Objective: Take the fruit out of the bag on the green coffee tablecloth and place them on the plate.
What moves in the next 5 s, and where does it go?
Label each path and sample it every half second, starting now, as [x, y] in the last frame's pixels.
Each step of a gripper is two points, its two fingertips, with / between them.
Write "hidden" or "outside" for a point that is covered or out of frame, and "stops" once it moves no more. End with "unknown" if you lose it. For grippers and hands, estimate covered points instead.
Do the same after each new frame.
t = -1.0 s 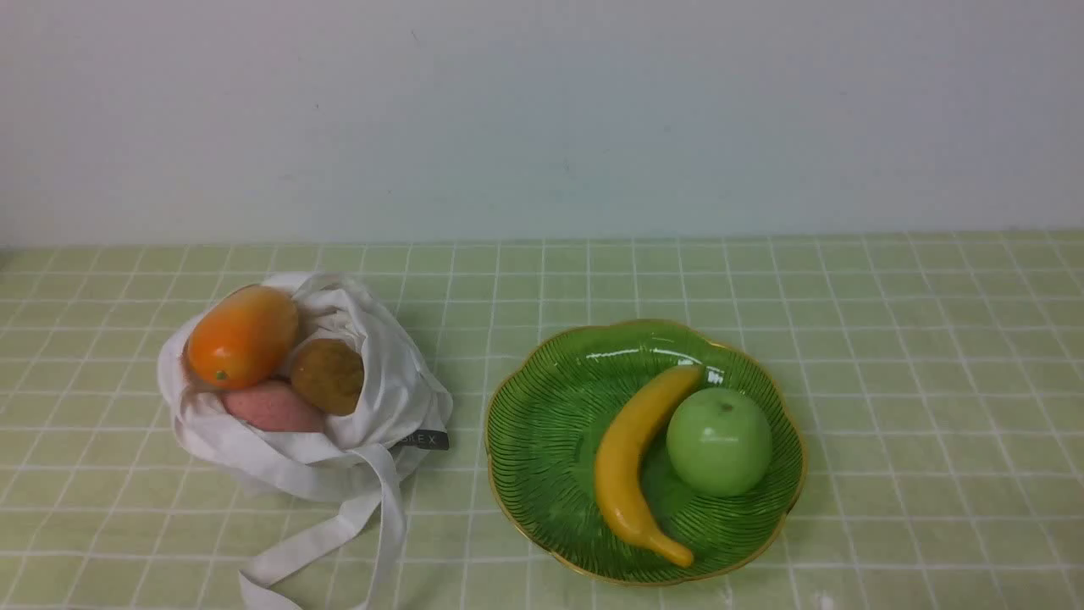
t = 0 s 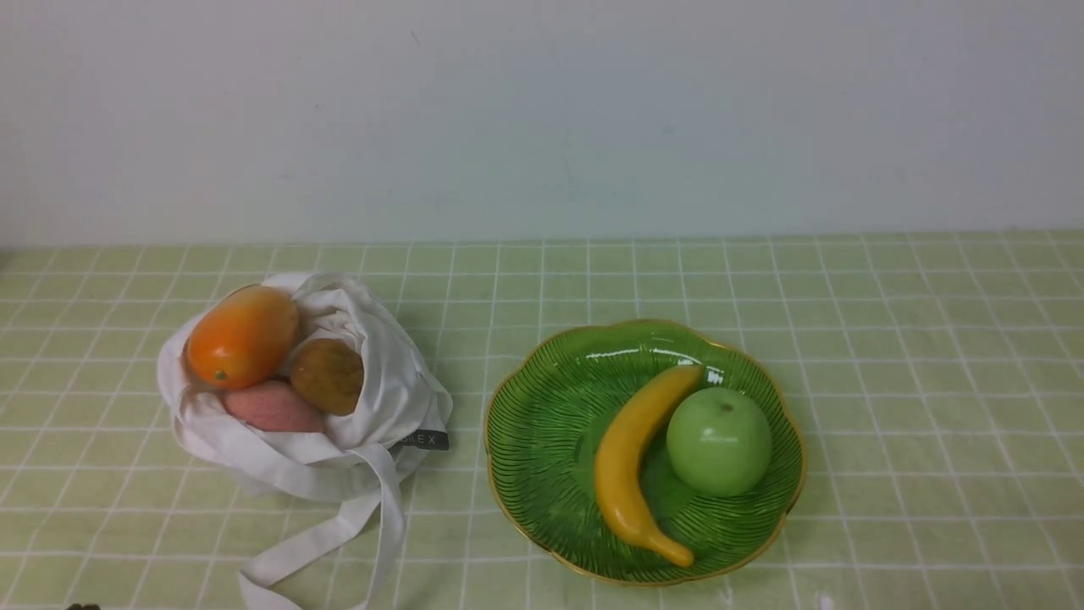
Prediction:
orange mango: [242, 337] [242, 337] [242, 337] [242, 337] [242, 338] [247, 338] [256, 335] [251, 339] [261, 330] [264, 315] [340, 298]
robot's left gripper: outside outside [105, 389]/[105, 389] [207, 315]/[208, 315] [190, 291]/[274, 299] [209, 323]/[282, 331] [245, 264]/[245, 264] [233, 309]/[271, 311] [222, 321]/[288, 328] [227, 309]/[287, 315] [234, 288]/[296, 292]

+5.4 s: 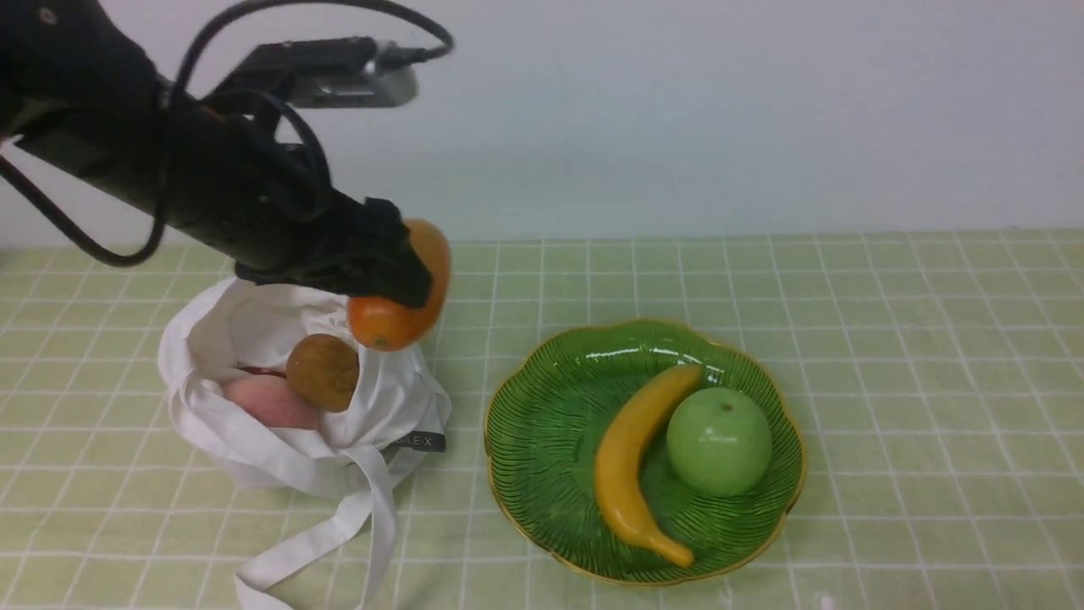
orange mango: [400, 285] [541, 391] [567, 424] [564, 435] stops
robot's left gripper: [361, 280]/[420, 289] [538, 387]/[593, 410] [537, 404]/[602, 429] [474, 259]/[477, 261] [160, 215]/[160, 215] outside outside outside outside stops

